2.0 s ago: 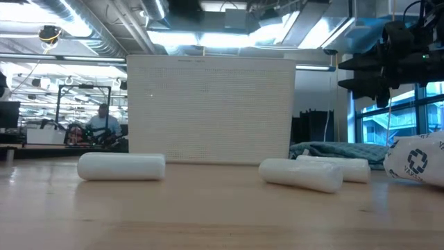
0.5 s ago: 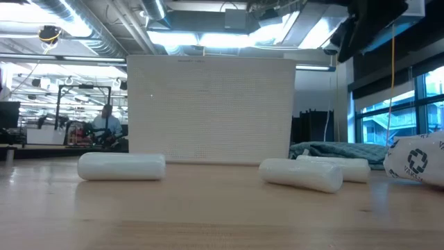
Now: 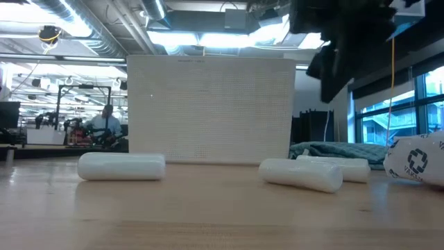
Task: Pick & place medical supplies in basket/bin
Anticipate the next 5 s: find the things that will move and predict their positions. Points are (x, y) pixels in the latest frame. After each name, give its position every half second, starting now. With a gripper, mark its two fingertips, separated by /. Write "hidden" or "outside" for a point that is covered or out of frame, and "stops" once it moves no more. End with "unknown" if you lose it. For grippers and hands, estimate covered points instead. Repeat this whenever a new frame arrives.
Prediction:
white gauze roll: (333, 169) (333, 169) (333, 169) (333, 169) (304, 125) (267, 71) hidden (234, 19) hidden hidden hidden
robot's right gripper: (340, 81)/(327, 96) (321, 90)/(317, 104) (317, 110)/(313, 120) (313, 130)/(312, 144) (320, 179)/(322, 178) (311, 165)/(313, 167) outside (219, 6)/(220, 7) (197, 85)/(197, 87) (181, 115)/(181, 117) (177, 135)/(177, 137)

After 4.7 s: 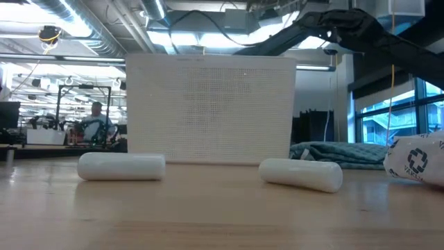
white gauze roll: (301, 175) (301, 175) (301, 175) (301, 175) (301, 175) (301, 175) (301, 175) (302, 174) (282, 160) hidden (203, 42)
robot's right gripper: (179, 123)/(178, 126) (180, 141)/(180, 142) (179, 138)/(180, 142) (170, 98)/(172, 105) (191, 37)/(194, 47) (242, 2)/(250, 17) (261, 107)/(273, 118) (274, 161)/(288, 169) (289, 179)/(295, 182) outside (199, 13)/(201, 16)

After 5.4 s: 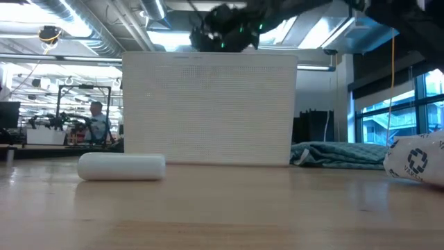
white gauze roll: (121, 167) (121, 167) (121, 167) (121, 167) (121, 167) (121, 167) (121, 167) (121, 167) (121, 166) (121, 120) (138, 36)
robot's right gripper: (179, 75)/(180, 77) (170, 117)/(171, 119) (171, 131)/(172, 132) (170, 131)/(172, 133) (163, 93)/(168, 98) outside/(170, 9) outside (137, 123)/(143, 127) (137, 163)/(141, 162) (143, 152)/(143, 152) outside

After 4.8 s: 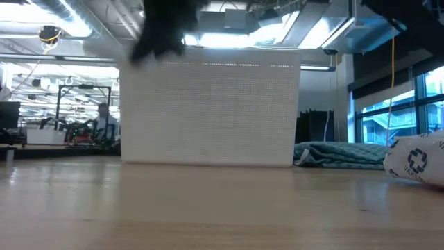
white gauze roll: (121, 53) (165, 10) hidden hidden hidden hidden hidden hidden hidden hidden hidden
robot's right gripper: (133, 58)/(134, 63) (172, 5)/(175, 8) (178, 80)/(179, 81) (172, 120)/(173, 121) (172, 132)/(173, 133) (171, 131)/(172, 133) (170, 97)/(174, 104) (185, 9)/(191, 25) outside outside outside/(399, 20)

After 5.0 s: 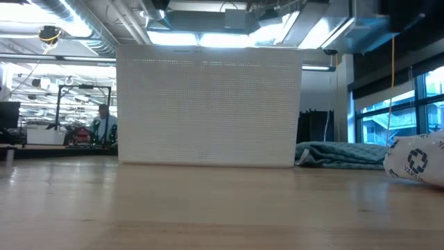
white Vakly plastic package: (420, 158) (420, 158) (420, 158) (417, 160) (410, 163) (393, 165) (374, 168) (367, 169) (364, 163) (366, 154) (367, 144)
robot's left gripper: outside (244, 8)/outside (341, 65)/(356, 47) (359, 66)/(375, 49) (331, 113)/(343, 106) (338, 108)/(349, 99) (324, 136)/(331, 128) (310, 149)/(312, 144) (329, 68)/(330, 61) (332, 117)/(332, 116) (315, 165)/(315, 165)
robot's right gripper: outside/(399, 20) outside outside outside outside outside outside outside outside outside outside

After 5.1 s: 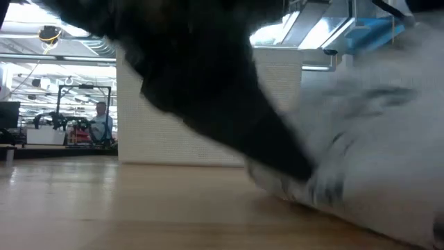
white Vakly plastic package: (368, 142) (342, 122) (317, 101) (372, 107) (393, 173) (394, 189) (394, 189) (382, 187) (362, 168) (359, 121) (368, 119)
robot's left gripper: (306, 176)/(306, 176) (306, 180)/(306, 180) (313, 173)/(313, 173) (320, 164)/(320, 164) (318, 166)/(318, 166) (318, 166)/(318, 166) (320, 164)/(320, 164) (318, 166)/(318, 166) (314, 170)/(314, 170) (311, 175)/(312, 175) (310, 174)/(310, 174)
robot's right gripper: outside (396, 100)/(420, 142) outside (380, 111)/(400, 151) (373, 62)/(395, 103) outside outside outside outside (365, 50)/(423, 150) (325, 33)/(365, 125)

